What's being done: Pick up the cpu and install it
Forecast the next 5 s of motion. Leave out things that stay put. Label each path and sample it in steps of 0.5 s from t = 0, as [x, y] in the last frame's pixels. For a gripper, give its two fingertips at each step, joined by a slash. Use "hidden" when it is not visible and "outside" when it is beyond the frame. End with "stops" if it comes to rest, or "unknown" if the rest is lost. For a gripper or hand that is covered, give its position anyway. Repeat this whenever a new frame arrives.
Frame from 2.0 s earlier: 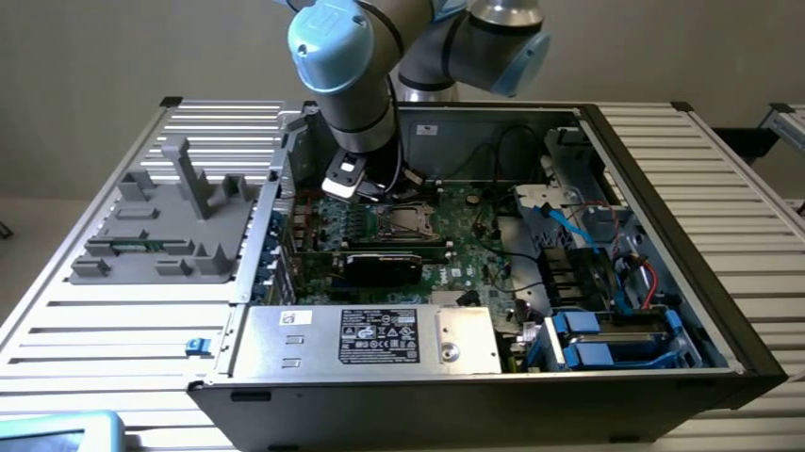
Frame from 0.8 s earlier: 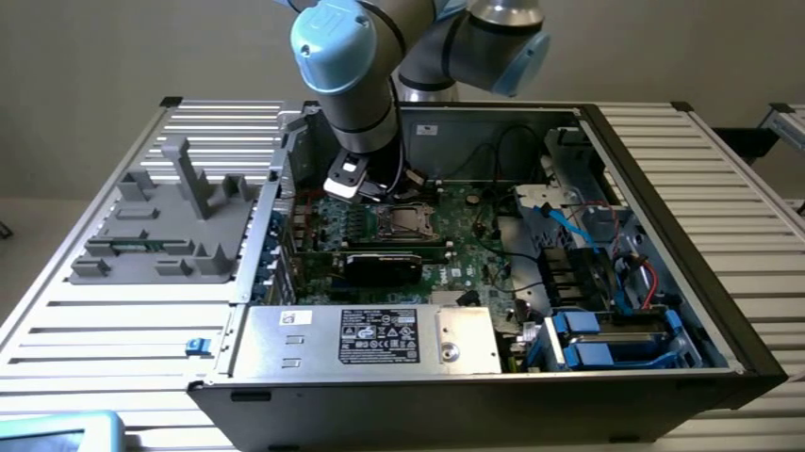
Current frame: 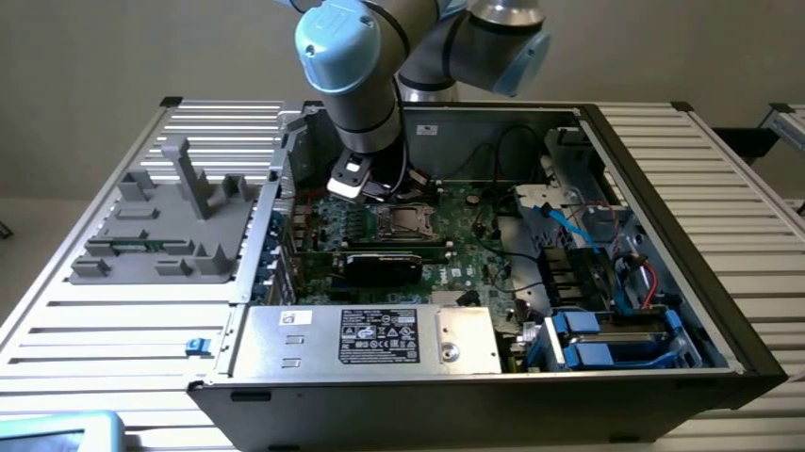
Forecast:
metal CPU socket lever: [406, 203] [406, 203] [406, 203] [406, 203] [406, 203] [405, 202] [402, 199] [400, 195] [397, 192] stops
gripper: [397, 200]/[398, 200] [399, 200]/[400, 200] [401, 200]/[402, 200] [401, 200]/[401, 200] [398, 200]/[399, 200] [395, 198]/[396, 198] [392, 197]/[393, 197] [385, 197]/[386, 197] [379, 196]/[380, 197] stops

